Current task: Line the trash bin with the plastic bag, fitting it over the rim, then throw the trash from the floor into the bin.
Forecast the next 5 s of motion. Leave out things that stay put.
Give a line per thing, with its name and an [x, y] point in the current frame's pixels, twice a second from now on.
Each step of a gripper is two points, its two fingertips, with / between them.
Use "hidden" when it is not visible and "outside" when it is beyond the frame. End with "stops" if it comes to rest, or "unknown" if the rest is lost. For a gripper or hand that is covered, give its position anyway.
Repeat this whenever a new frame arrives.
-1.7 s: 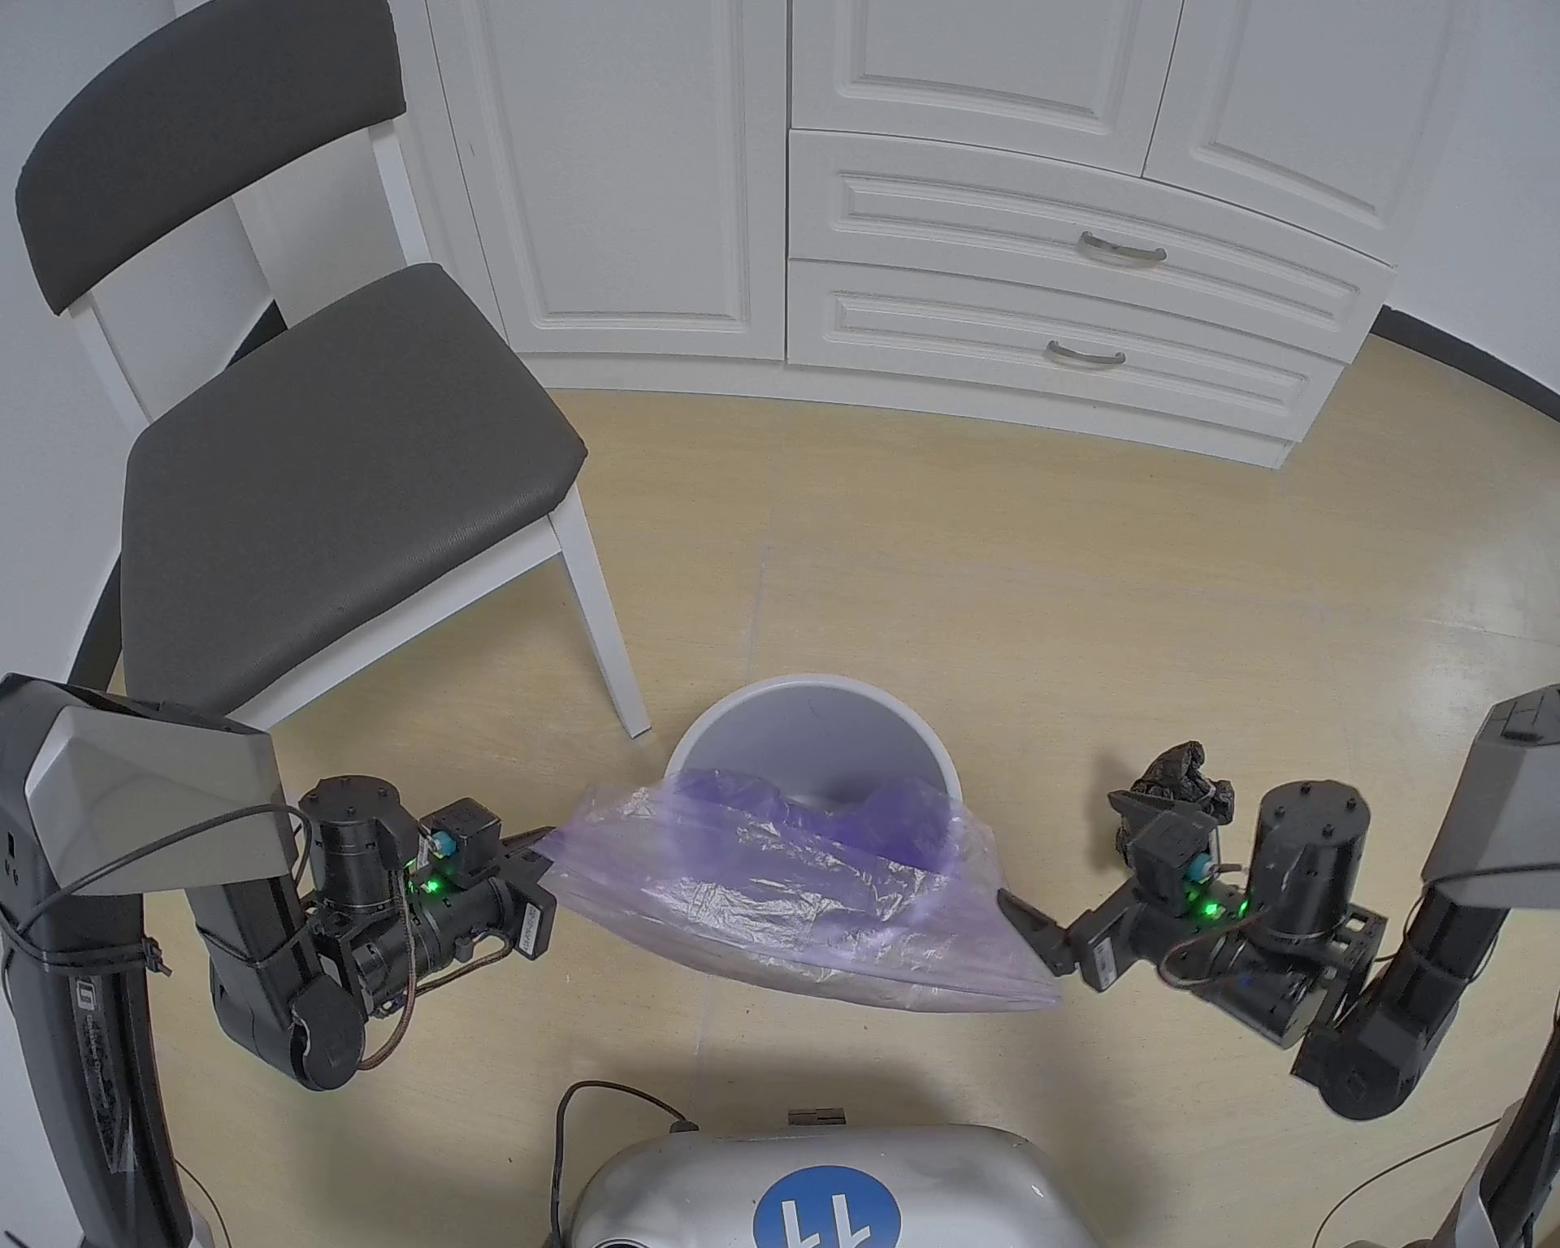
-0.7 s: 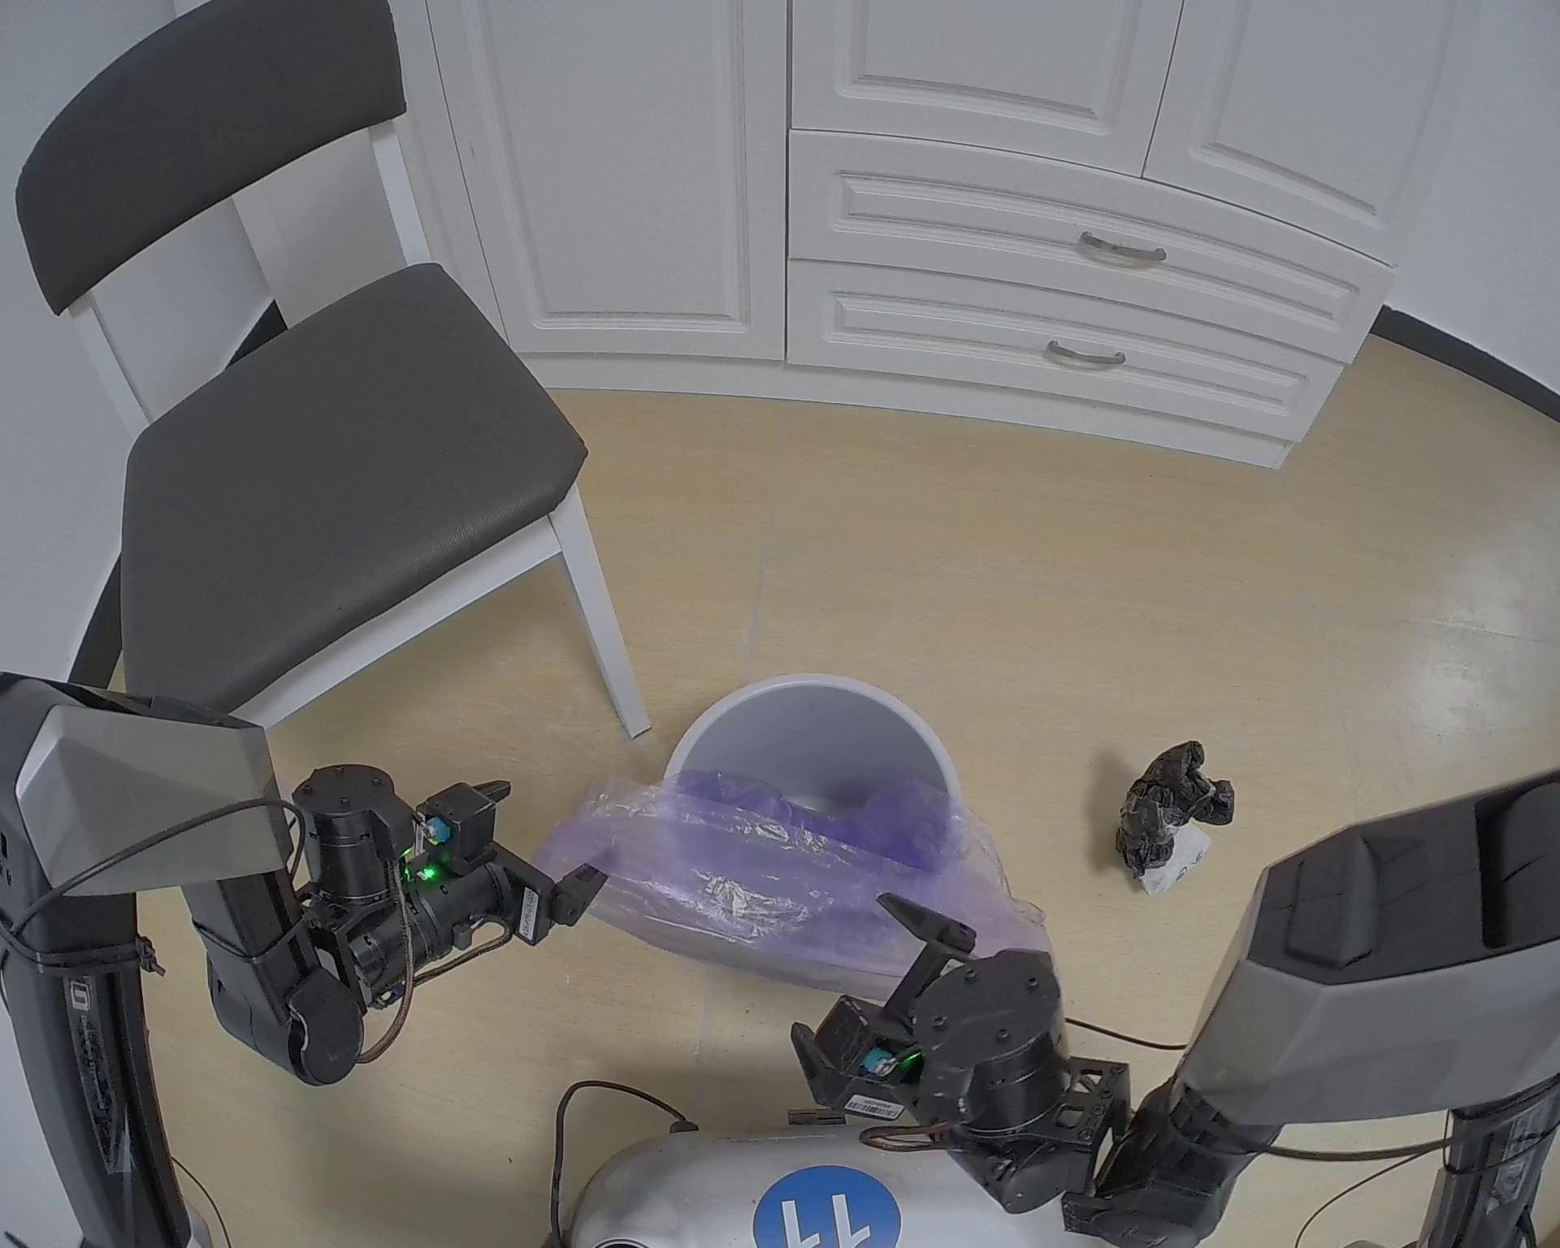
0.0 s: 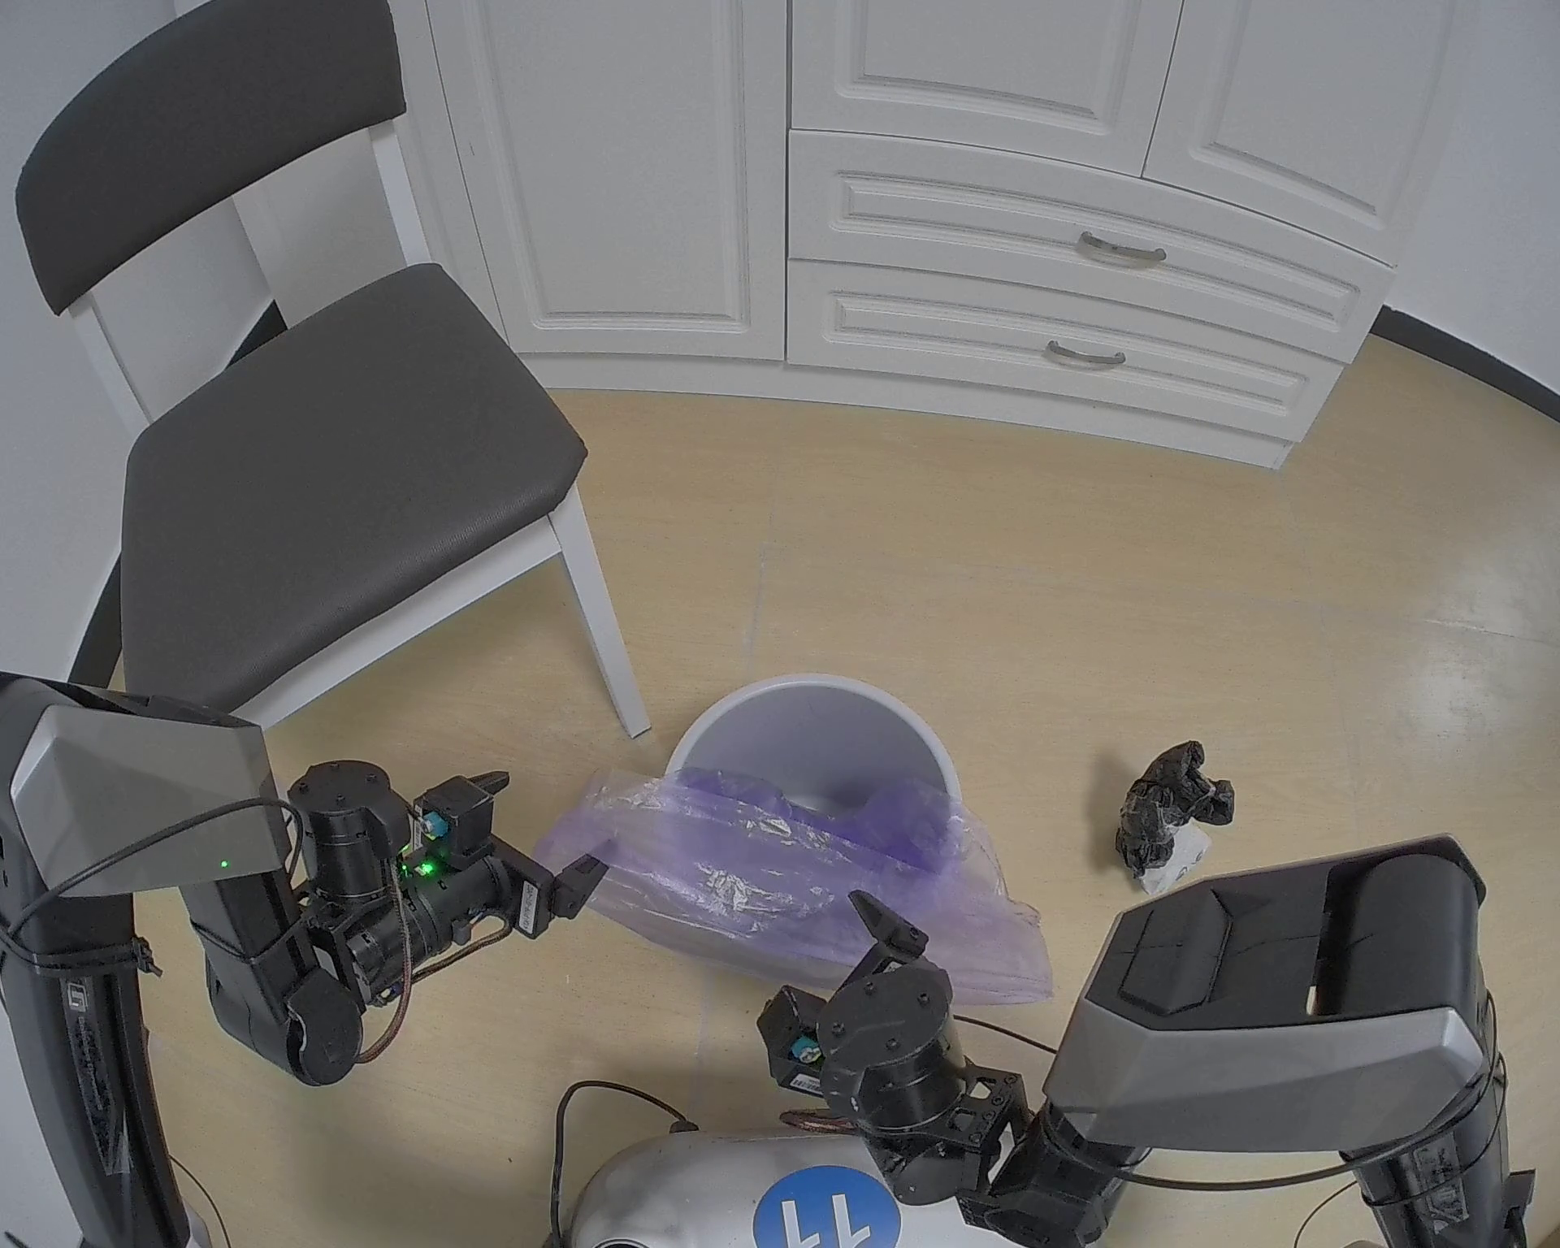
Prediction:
purple plastic bag: [795, 885] [793, 880] [790, 875] [792, 869] [792, 864] [802, 857] [803, 857] [802, 858] [809, 844] [810, 819] [805, 803]
robot's left gripper: [504, 782]/[608, 845] [503, 784]/[607, 846] [503, 786]/[607, 848] [503, 787]/[606, 850] [507, 802]/[609, 866] [508, 828]/[607, 899] [491, 840]/[584, 914] [522, 839]/[607, 922] [493, 801]/[581, 885] stops
robot's right gripper: [777, 1000]/[858, 897] [800, 899]/[891, 802] [820, 840]/[919, 745] [851, 834]/[856, 829] [868, 792]/[873, 788] [867, 711]/[872, 707] [856, 702]/[862, 698] [849, 712]/[854, 708] [838, 654]/[843, 650] [824, 591]/[829, 588] [811, 598]/[822, 592]

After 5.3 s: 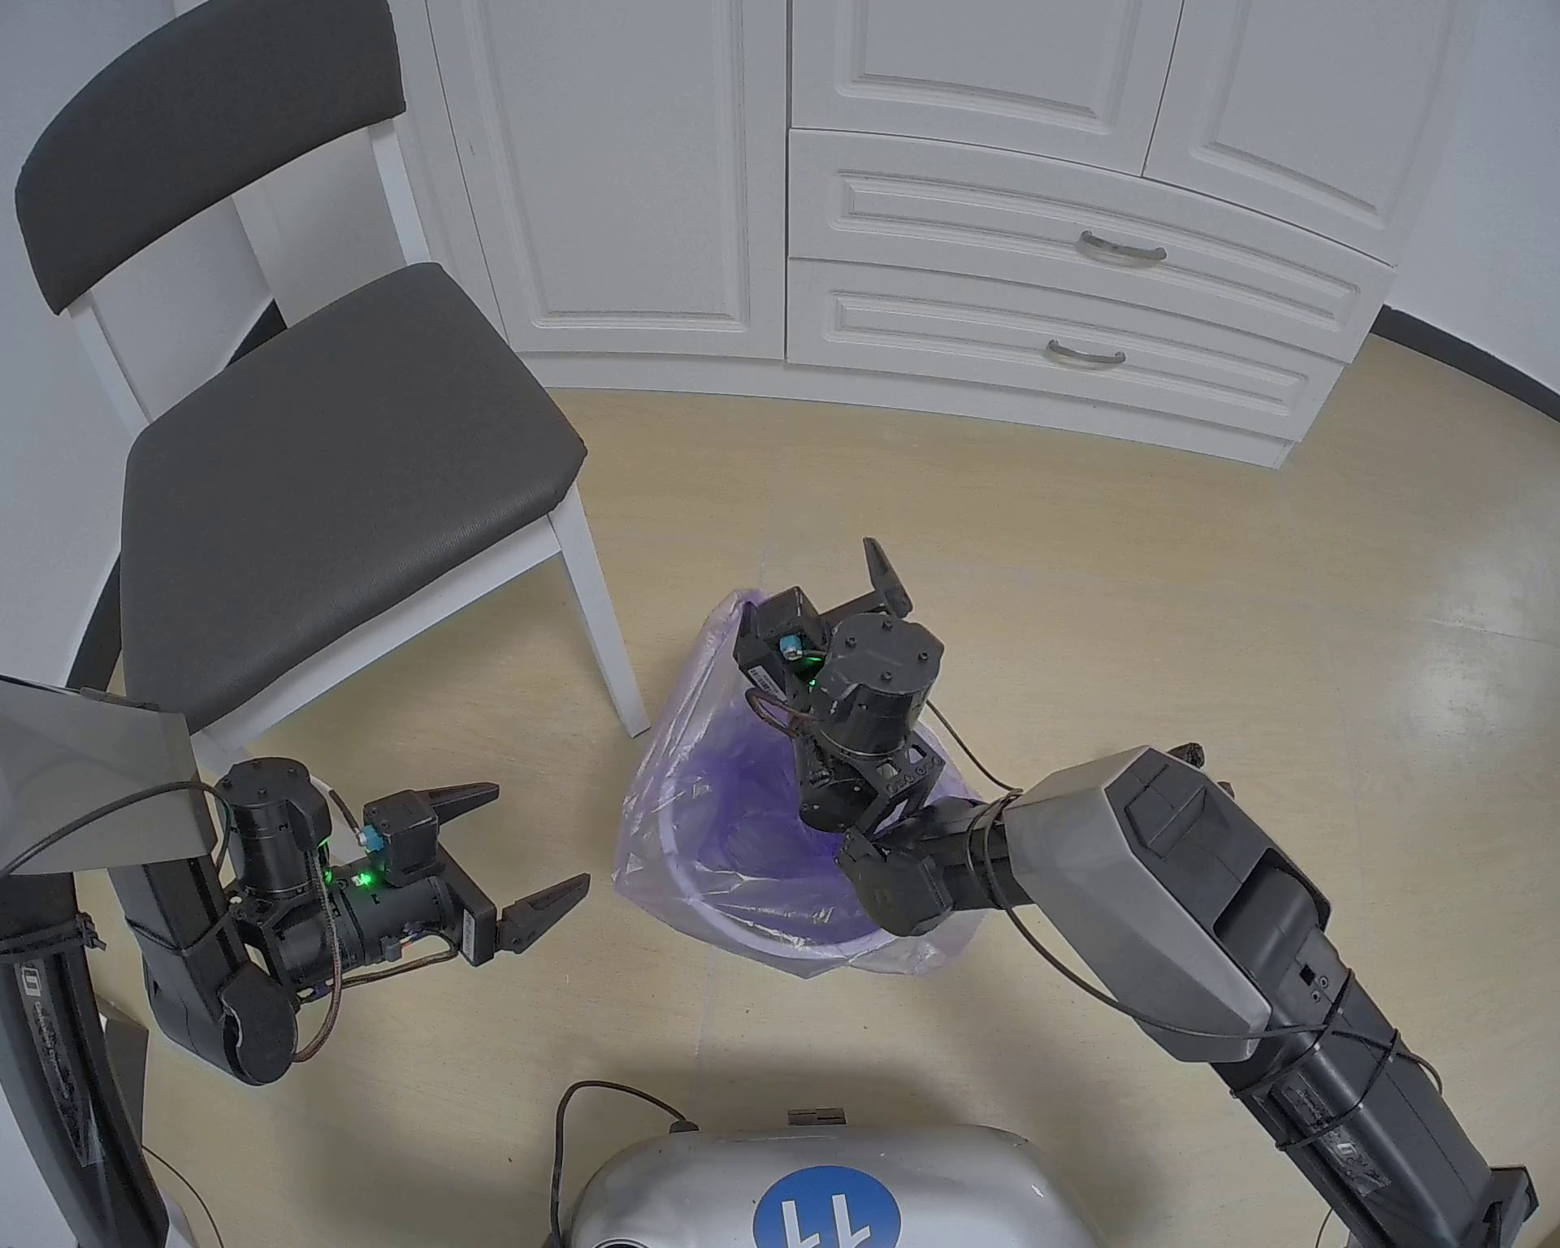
purple plastic bag: [799, 802] [799, 819] [799, 830] [798, 834] [803, 821] [820, 802] [829, 796] stops
robot's left gripper: [493, 795]/[581, 880] [495, 797]/[583, 883] [502, 804]/[590, 892] [508, 806]/[599, 891] [511, 804]/[603, 888] [513, 787]/[612, 859] [527, 762]/[635, 818] [525, 752]/[635, 801] [547, 739]/[660, 782] [601, 734]/[716, 750] [567, 712]/[680, 717]
robot's right gripper: [757, 594]/[865, 545] [788, 706]/[891, 628] [830, 804]/[934, 702] [837, 852]/[931, 752] [879, 746]/[973, 658] [949, 663]/[1044, 594] [974, 653]/[1069, 599] [982, 664]/[1077, 616] [961, 674]/[1075, 633] [956, 717]/[1075, 718] [952, 762]/[1070, 757]

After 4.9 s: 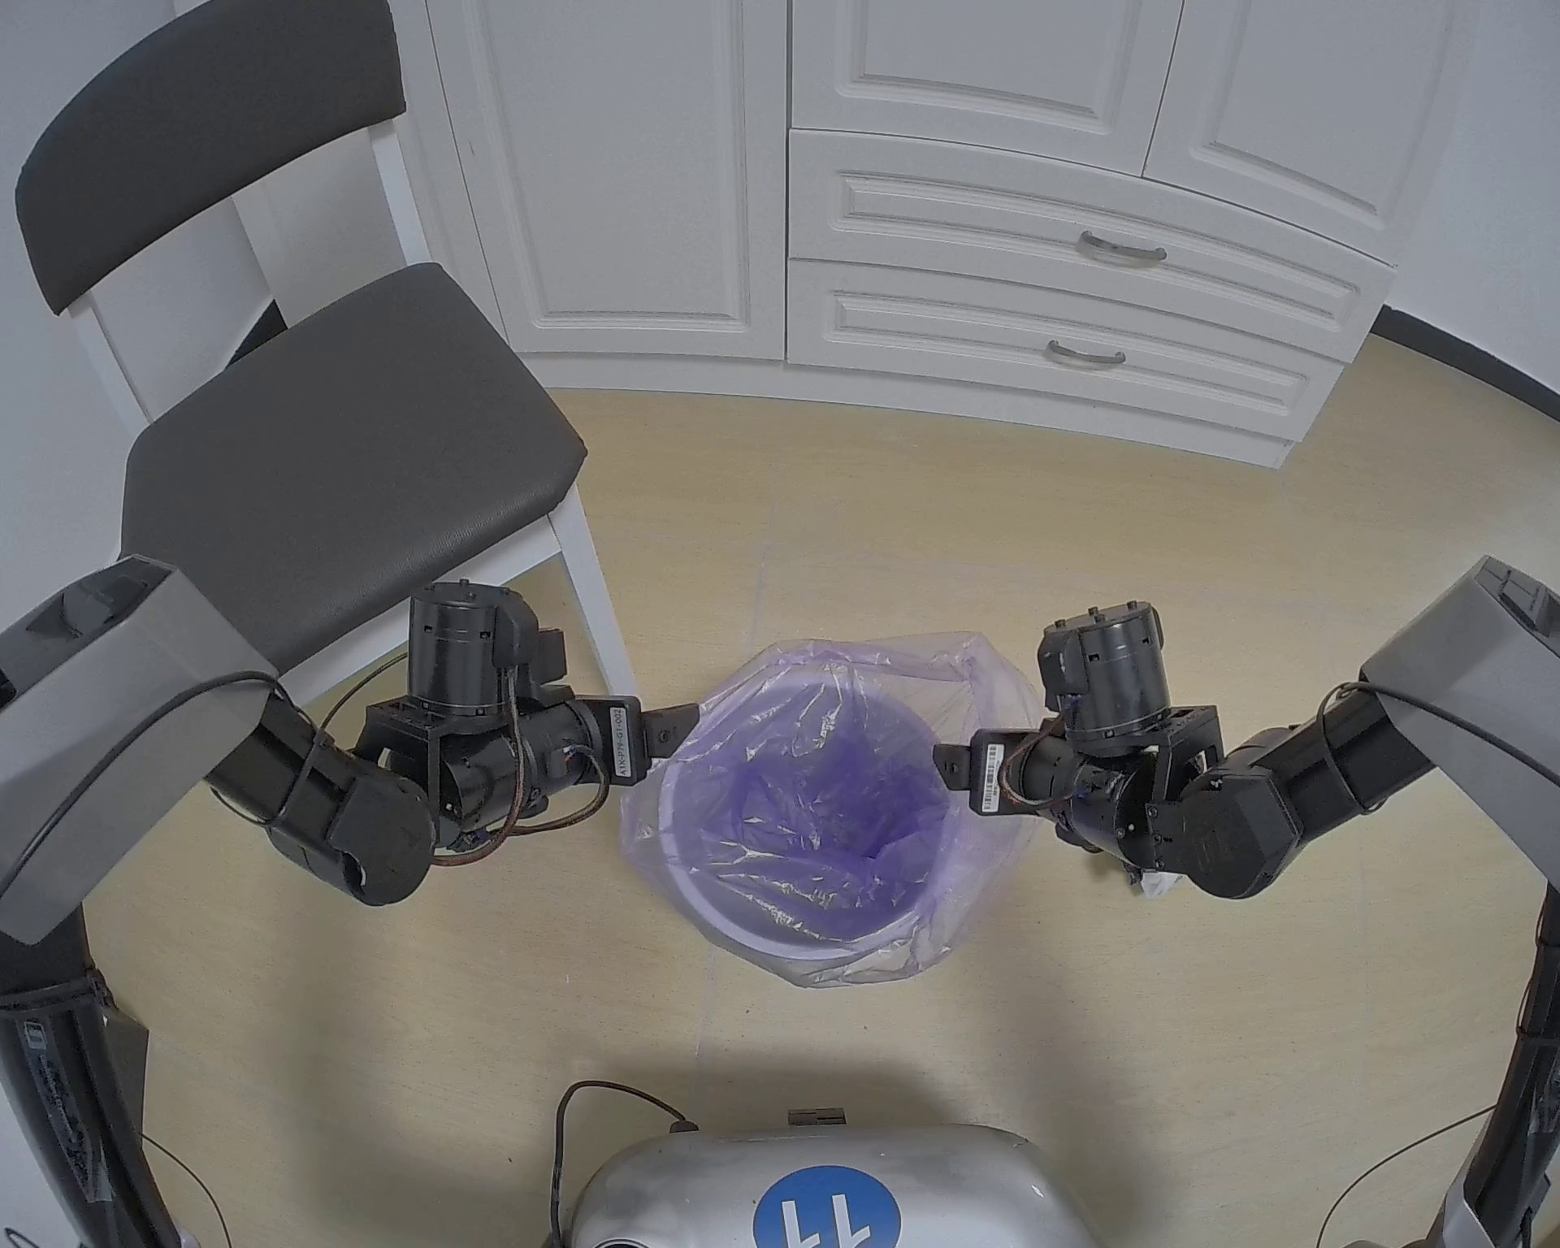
robot's left gripper: [573, 709]/[688, 713] [562, 735]/[672, 744] [561, 727]/[673, 737] [576, 736]/[685, 747] [550, 720]/[657, 726] [539, 717]/[644, 720] [536, 711]/[640, 710] [541, 702]/[645, 699] [541, 688]/[645, 683] [523, 729]/[626, 731] [517, 737]/[626, 753]
robot's right gripper: [947, 750]/[1065, 749] [1037, 843]/[1144, 801] [1019, 806]/[1126, 775] [972, 780]/[1086, 756] [978, 764]/[1088, 747] [969, 718]/[1077, 714] [976, 709]/[1079, 712] [970, 701]/[1069, 711] [964, 688]/[1060, 704] [965, 719]/[1060, 732] [982, 719]/[1083, 723]

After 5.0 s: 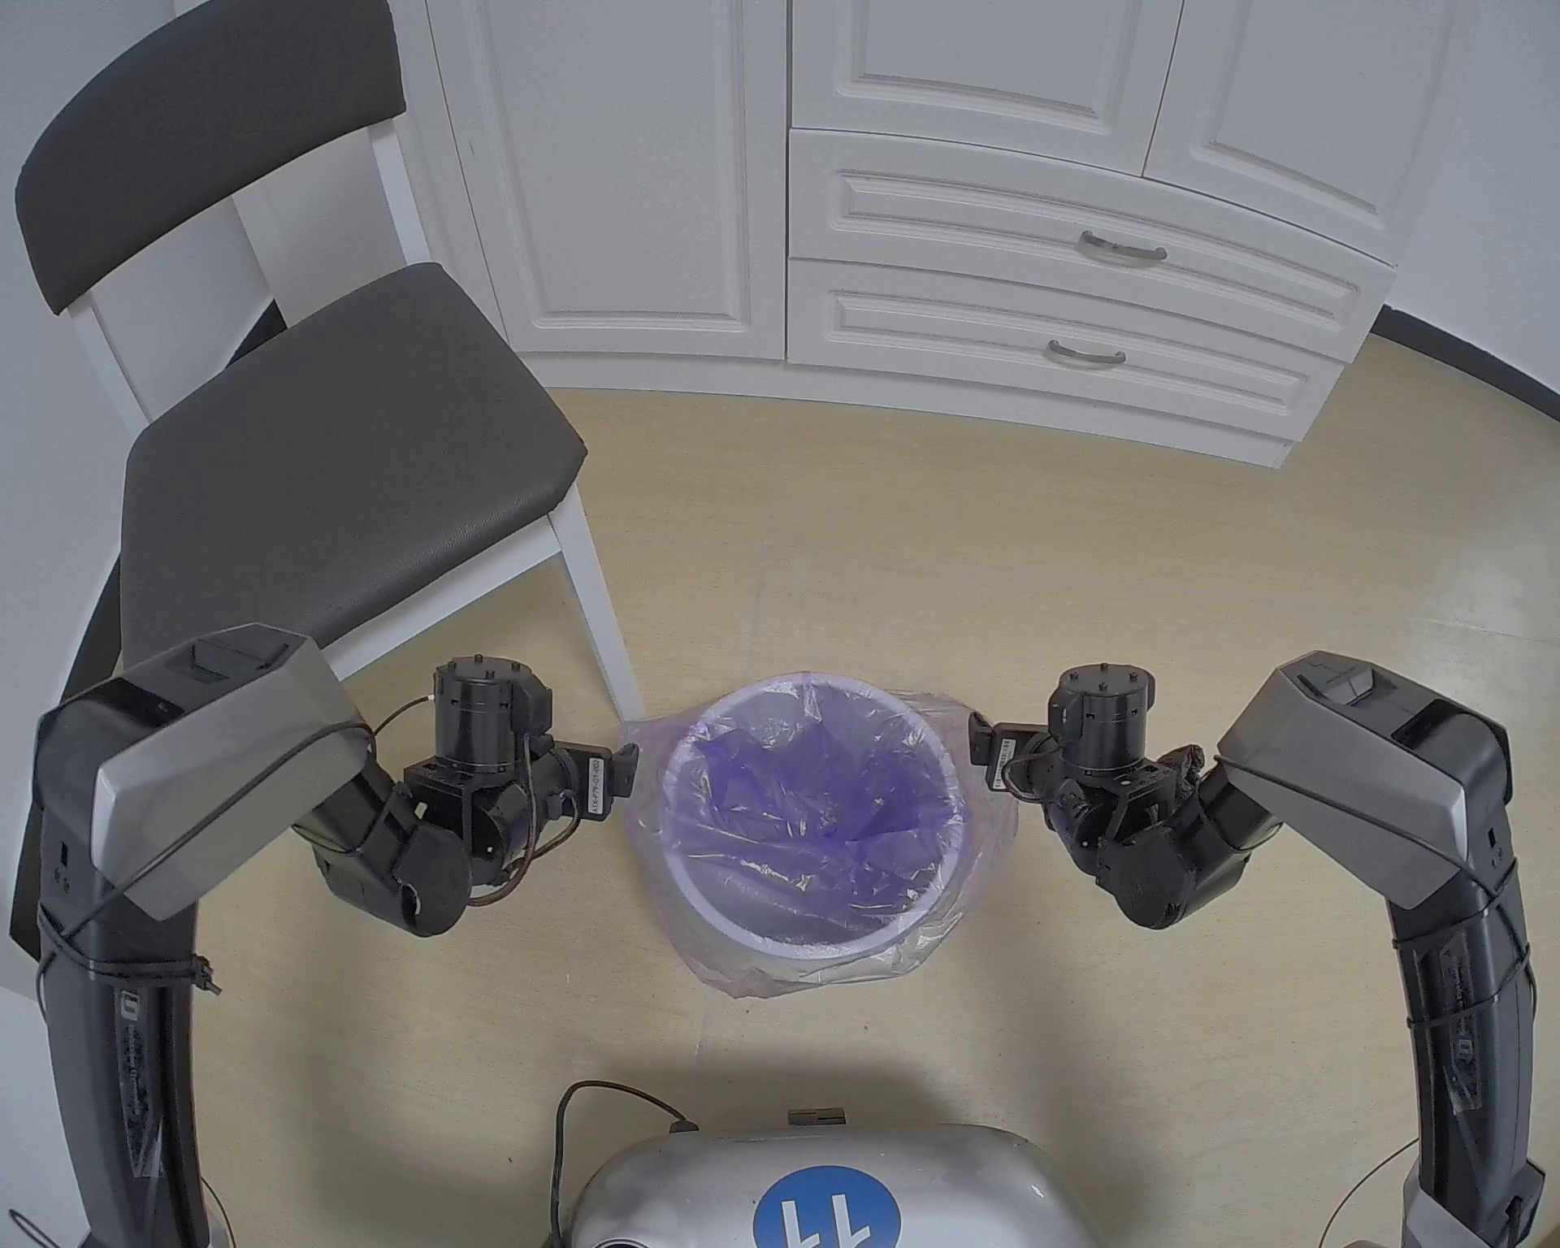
robot's left gripper: [518, 738]/[626, 752] [532, 775]/[640, 806] [556, 824]/[659, 857] [549, 839]/[650, 870] [516, 814]/[618, 856] [476, 743]/[583, 790] [423, 636]/[535, 708] [396, 597]/[513, 675] [406, 605]/[522, 681] stops
robot's right gripper: [981, 718]/[1082, 724] [995, 822]/[1097, 795] [981, 871]/[1079, 841] [991, 873]/[1086, 846] [1025, 853]/[1128, 813] [968, 817]/[1080, 758] [822, 850]/[910, 732] [767, 923]/[835, 812] [793, 888]/[869, 800] [810, 900]/[883, 816] [849, 872]/[853, 868]

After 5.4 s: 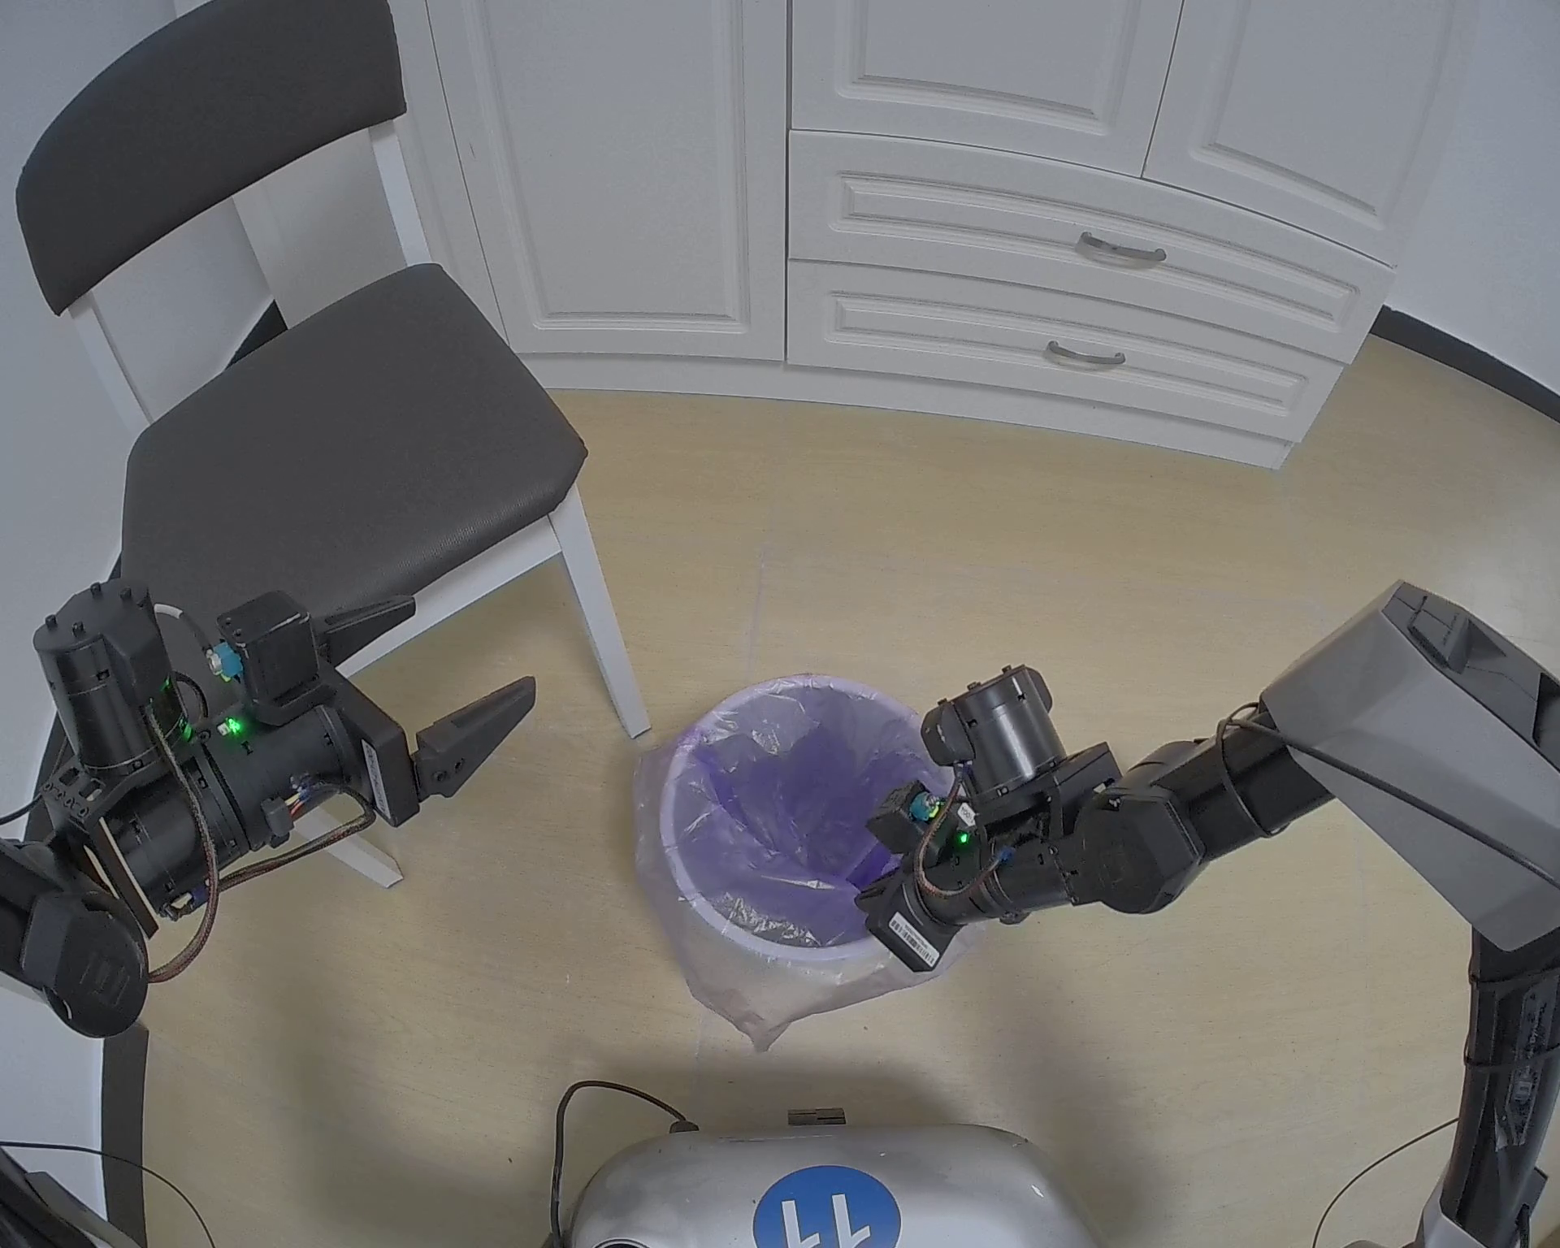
robot's left gripper: [409, 610]/[525, 686] [409, 611]/[525, 687] [413, 613]/[528, 690] [414, 614]/[529, 691] [412, 615]/[527, 692] [445, 639]/[562, 721] [522, 685]/[652, 746] [614, 709]/[741, 752] [641, 749]/[761, 798] [633, 787]/[746, 840] [572, 814]/[692, 857]
robot's right gripper: [863, 902]/[867, 897] [831, 987]/[834, 981] [815, 991]/[818, 986] [810, 1001]/[813, 996] [786, 1083]/[843, 979] [836, 1103]/[900, 988] [877, 993]/[993, 905] [956, 863]/[1077, 800] [1006, 820]/[1127, 757] [1027, 815]/[1147, 748] [1030, 816]/[1150, 748]

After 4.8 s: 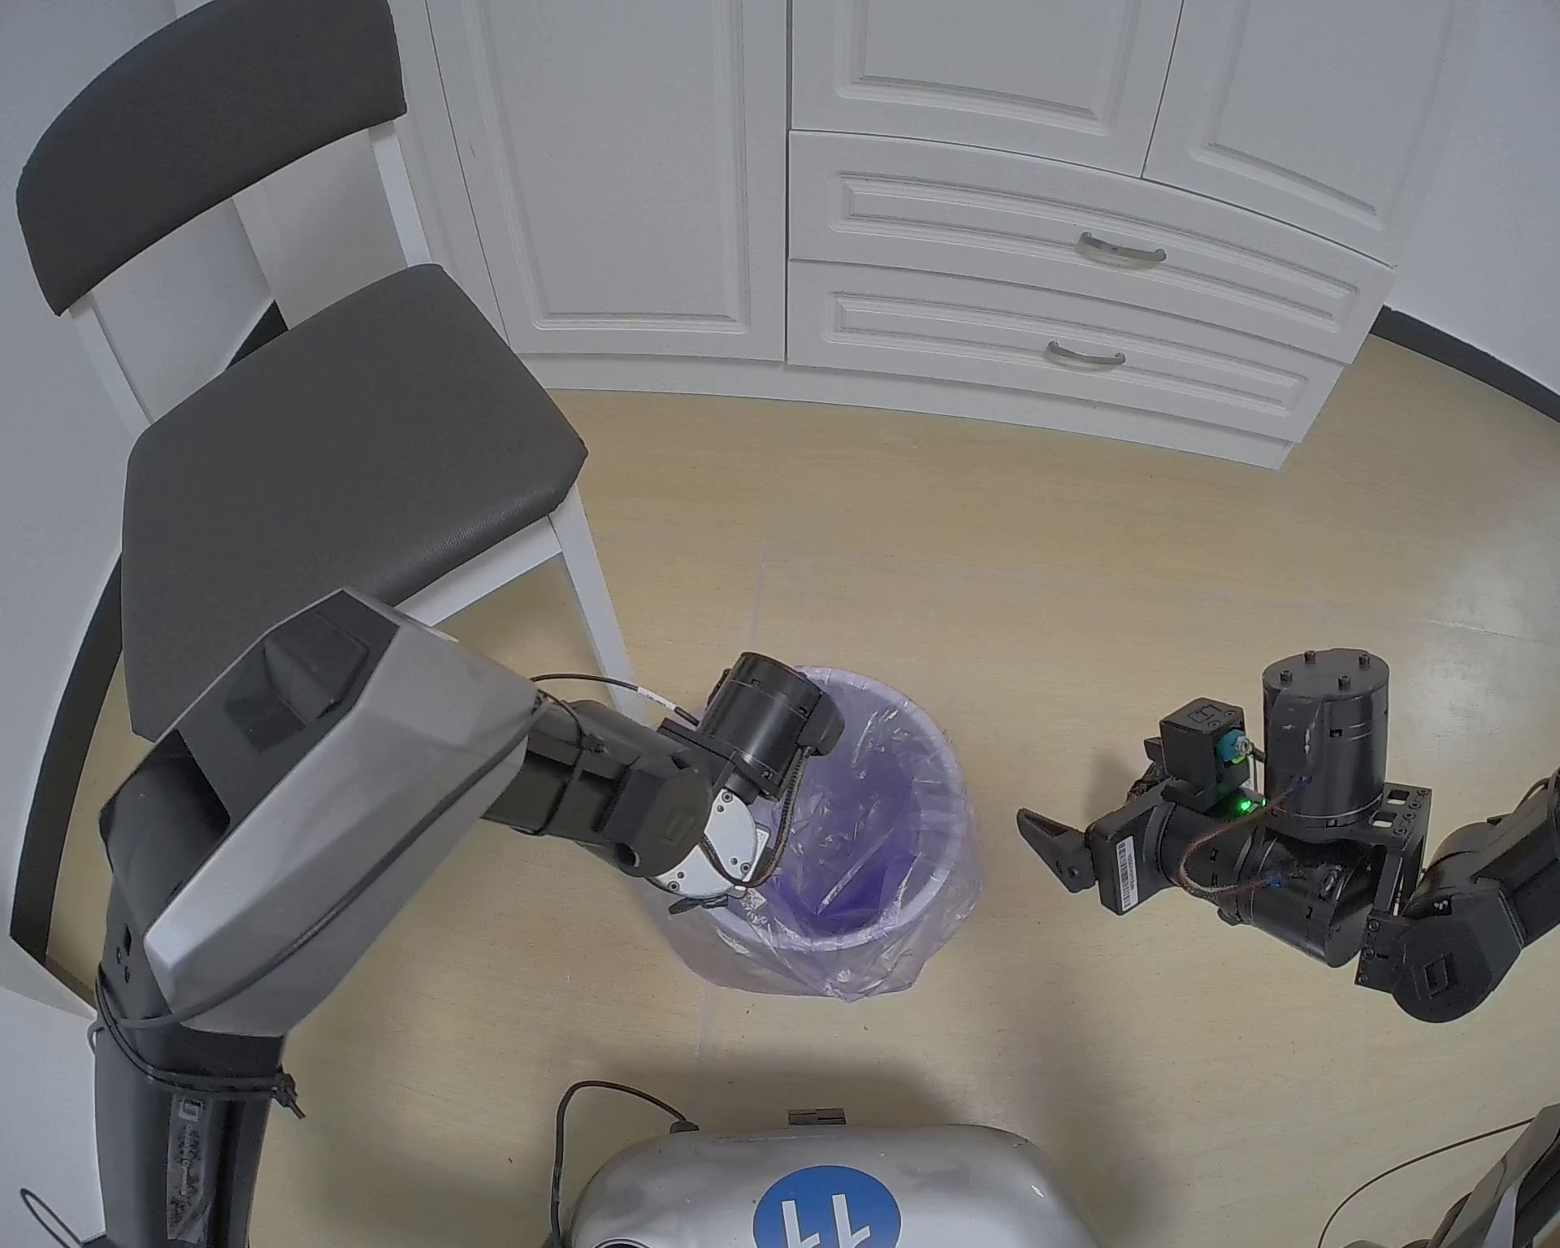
robot's left gripper: [609, 804]/[724, 854] [549, 818]/[675, 845] [555, 808]/[682, 817] [546, 797]/[673, 797] [566, 800]/[692, 799] [546, 799]/[670, 796] [540, 795]/[661, 788] [554, 804]/[673, 799] [530, 820]/[646, 813] [542, 841]/[653, 832] [545, 871]/[648, 861]
robot's right gripper: [1029, 816]/[1149, 748] [1030, 821]/[1149, 752] [1030, 828]/[1149, 758] [1023, 841]/[1141, 768] [1021, 849]/[1138, 775] [1023, 850]/[1140, 775] [1022, 852]/[1139, 777] [1021, 855]/[1138, 780] [1020, 861]/[1136, 785] [1015, 865]/[1129, 790] [966, 833]/[1083, 769]

